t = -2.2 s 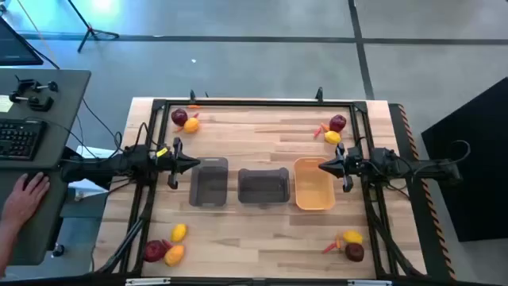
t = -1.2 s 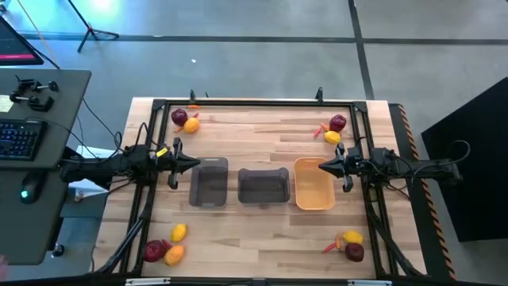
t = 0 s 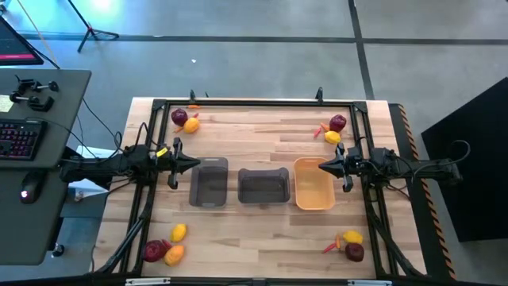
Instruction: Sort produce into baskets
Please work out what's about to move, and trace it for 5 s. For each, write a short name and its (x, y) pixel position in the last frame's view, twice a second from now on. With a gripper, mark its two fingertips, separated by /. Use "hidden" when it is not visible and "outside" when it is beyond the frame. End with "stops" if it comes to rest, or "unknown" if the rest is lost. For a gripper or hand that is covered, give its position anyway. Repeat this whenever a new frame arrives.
orange mango: (191, 125) (191, 125) (191, 125) hidden (191, 125) (191, 125) (191, 125) (191, 125) (202, 133) (216, 142) (230, 154)
robot's left gripper: (201, 163)/(201, 163) (201, 163)/(201, 163) (189, 139)/(189, 139) (208, 116)/(208, 116) (197, 106)/(204, 113) (197, 116)/(204, 125) (189, 118)/(196, 129) (189, 121)/(195, 132) (190, 123)/(194, 130) (207, 118)/(213, 124) (248, 158)/(250, 166)

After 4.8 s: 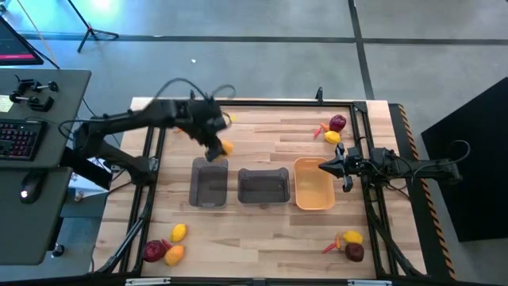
orange mango: (224, 148) (240, 164) (256, 180) (273, 190) stops
yellow lemon: (333, 137) (333, 137) (333, 137) (333, 137) (333, 137) (333, 137) (333, 137) (319, 137) (305, 137) (291, 143) (276, 169)
robot's left gripper: (223, 147)/(226, 154) (257, 166)/(258, 174) (251, 164)/(253, 178) (244, 140)/(248, 154) (225, 112)/(234, 125) (221, 102)/(231, 115) (211, 105)/(220, 118) (210, 105)/(219, 119) (212, 105)/(221, 118) (219, 99)/(227, 113) (227, 118)/(233, 131)
robot's right gripper: (318, 166)/(318, 166) (318, 166)/(318, 166) (318, 166)/(318, 166) (318, 166)/(318, 166) (351, 117)/(351, 117) (323, 129)/(327, 128) (325, 140)/(338, 137) (323, 140)/(336, 135) (325, 140)/(330, 137) (283, 154)/(286, 149) (272, 180)/(273, 173)

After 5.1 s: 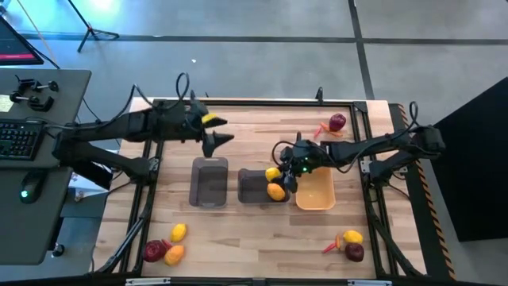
yellow lemon: (179, 233) (179, 233) (179, 233) hidden (179, 233) (181, 226) (186, 214) (219, 200) (259, 187) stops
robot's left gripper: (227, 122)/(234, 136) (228, 152)/(228, 171) (219, 181)/(217, 199) (178, 212)/(188, 226) (175, 226)/(186, 240) (170, 227)/(180, 241) (171, 220)/(174, 227) (218, 179)/(223, 187) (262, 187)/(263, 196) (258, 177)/(262, 190) (249, 186)/(250, 202)
robot's right gripper: (272, 180)/(273, 172) (275, 184)/(279, 174) (269, 180)/(271, 168) (294, 192)/(294, 178) (295, 191)/(295, 179) (295, 191)/(295, 178) (293, 189)/(295, 177) (292, 187)/(296, 177) (289, 182)/(294, 172) (289, 180)/(293, 170) (294, 196)/(298, 191)

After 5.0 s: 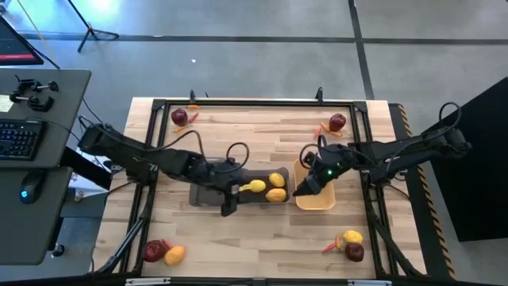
yellow lemon: (352, 237) (352, 237) (353, 237) (355, 236) (358, 234) (348, 225) (294, 197) (264, 184) stops
robot's left gripper: (249, 186)/(250, 202) (244, 182)/(247, 198) (244, 179)/(248, 194) (242, 179)/(246, 194) (242, 179)/(246, 194) (227, 150)/(233, 165) (223, 142)/(230, 156) (220, 156)/(225, 170) (216, 156)/(222, 171) (213, 164)/(218, 178) (174, 216)/(182, 230)
robot's right gripper: (294, 196)/(298, 191) (334, 237)/(343, 227) (345, 239)/(357, 226) (347, 240)/(359, 227) (351, 240)/(360, 229) (347, 228)/(353, 221) (278, 199)/(283, 192) (264, 188)/(268, 180) (263, 183)/(270, 173) (271, 192)/(278, 178) (296, 217)/(301, 199)

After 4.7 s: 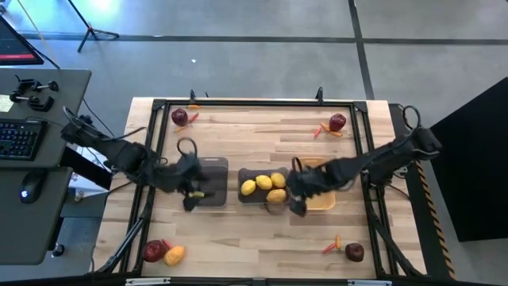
orange mango: (175, 255) (175, 255) (174, 257) (173, 258) (173, 257) (206, 210) (242, 191) (256, 191) stops
robot's left gripper: (209, 182)/(213, 196) (169, 234)/(177, 249) (169, 245)/(177, 260) (171, 250)/(178, 264) (174, 249)/(180, 262) (206, 211)/(210, 220) (259, 173)/(263, 182) (258, 180)/(263, 190) (254, 184)/(258, 196) (245, 156)/(252, 170) (243, 150)/(249, 163)
robot's right gripper: (289, 205)/(295, 189) (293, 217)/(299, 200) (290, 215)/(295, 197) (290, 215)/(295, 197) (290, 215)/(296, 197) (298, 205)/(304, 188) (299, 192)/(306, 177) (300, 192)/(307, 176) (306, 201)/(313, 186) (347, 244)/(362, 232) (344, 251)/(357, 237)

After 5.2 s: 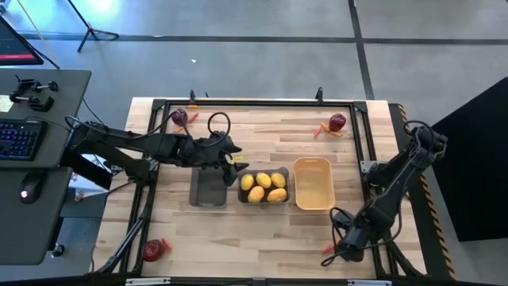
dark red apple: (355, 252) (355, 252) hidden hidden hidden hidden (337, 216) hidden (319, 197) stops
robot's left gripper: (242, 150)/(248, 164) (242, 150)/(248, 164) (241, 150)/(249, 164) (241, 150)/(248, 164) (241, 150)/(248, 164) (243, 156)/(249, 169) (243, 158)/(248, 172) (238, 174)/(241, 188) (227, 169)/(229, 184) (219, 149)/(220, 165) (225, 123)/(233, 136)
robot's right gripper: (347, 253)/(360, 239) (349, 256)/(361, 241) (352, 254)/(366, 240) (352, 255)/(367, 242) (354, 259)/(368, 245) (355, 254)/(363, 245) (330, 202)/(342, 193) (321, 195)/(332, 184) (317, 199)/(332, 186) (313, 174)/(333, 170) (321, 126)/(341, 125)

